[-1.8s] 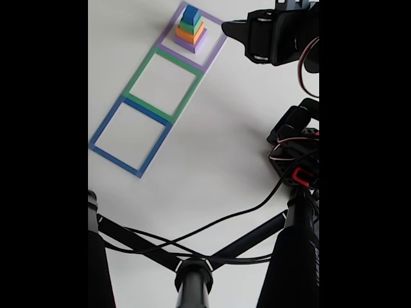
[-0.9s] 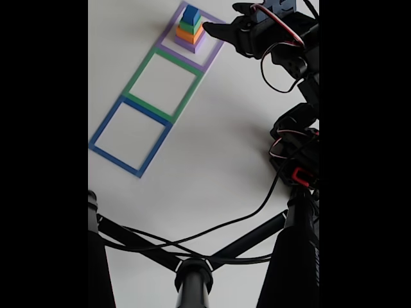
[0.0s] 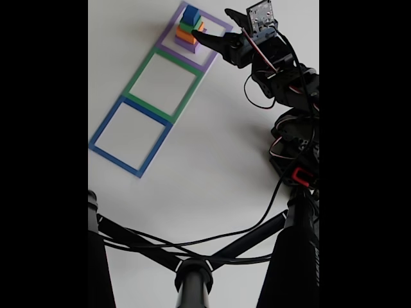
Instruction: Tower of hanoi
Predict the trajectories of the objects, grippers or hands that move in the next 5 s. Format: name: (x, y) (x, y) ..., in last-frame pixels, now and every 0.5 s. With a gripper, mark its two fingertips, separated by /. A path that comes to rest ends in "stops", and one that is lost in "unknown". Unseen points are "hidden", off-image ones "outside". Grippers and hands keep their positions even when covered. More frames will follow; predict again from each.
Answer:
small blue cube: (191, 15) (191, 15) (191, 15) (191, 15) (192, 14) (193, 12) (192, 5) hidden (209, 4) (189, 27) (170, 54)
black robot gripper: (192, 32)/(225, 10) (182, 27)/(212, 6) (174, 24)/(203, 3) (175, 24)/(201, 6) (181, 20)/(199, 7) (185, 16)/(199, 6) (184, 8)/(198, 2) (195, 1)/(210, 0) (201, 7)/(218, 0) (181, 34)/(196, 19) (163, 59)/(175, 46)

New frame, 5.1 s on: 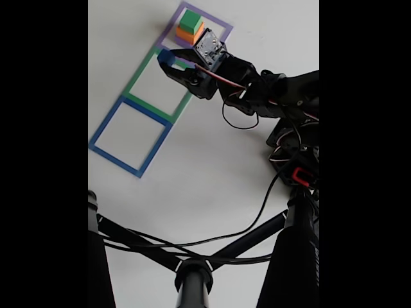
small blue cube: (166, 58) (169, 71) (168, 78) (166, 81) stops
black robot gripper: (160, 64)/(171, 51) (163, 76)/(173, 64) (163, 83)/(171, 71) (161, 87)/(168, 74) (153, 92)/(166, 71) (161, 45)/(168, 35) (197, 32)/(203, 24) (233, 18)/(237, 13) (225, 14)/(246, 3) (199, 20)/(233, 1) (179, 30)/(212, 6)

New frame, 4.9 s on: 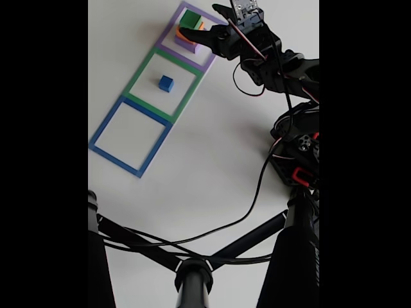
green block: (191, 22) (191, 22) (191, 22) (191, 22) (191, 22) (191, 19) hidden hidden hidden (178, 51) (154, 97)
black robot gripper: (179, 30)/(213, 6) (176, 32)/(207, 9) (173, 35)/(202, 12) (173, 36)/(200, 16) (176, 31)/(199, 15) (181, 24)/(198, 13) (181, 13)/(200, 7) (182, 2)/(202, 1) (178, 25)/(198, 7) (169, 65)/(185, 34) (148, 110)/(157, 81)

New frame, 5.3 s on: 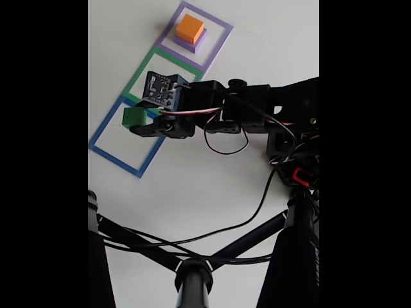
green block: (135, 118) (135, 125) (134, 130) (135, 132) stops
black robot gripper: (130, 129)/(136, 105) (130, 135)/(135, 113) (130, 139)/(134, 119) (126, 134)/(130, 112) (121, 128)/(126, 106) (131, 111)/(137, 90) (198, 49)/(204, 38) (197, 51)/(210, 35) (170, 70)/(189, 47) (159, 85)/(175, 61) (155, 91)/(170, 67)

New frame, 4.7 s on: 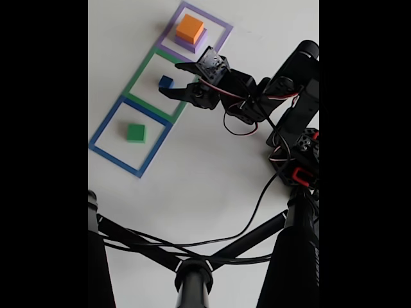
small blue cube: (166, 84) (166, 84) (166, 84) (166, 84) (166, 84) (167, 82) (169, 66) (171, 50) (164, 76) (155, 102) (138, 121)
black robot gripper: (159, 89)/(175, 65) (152, 92)/(168, 69) (155, 97)/(170, 73) (155, 94)/(167, 75) (155, 90)/(164, 76) (158, 87)/(166, 74) (160, 73)/(170, 57) (162, 59)/(174, 41) (155, 87)/(163, 66) (146, 113)/(151, 91) (130, 130)/(134, 111)

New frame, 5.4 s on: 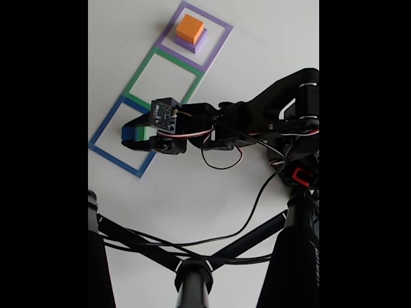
black robot gripper: (122, 142)/(125, 125) (126, 146)/(128, 128) (127, 144)/(130, 127) (126, 144)/(130, 125) (126, 145)/(129, 124) (125, 145)/(129, 122) (124, 123)/(127, 104) (139, 86)/(142, 72) (214, 22)/(220, 14) (235, 9)/(245, 1) (202, 22)/(234, 0)

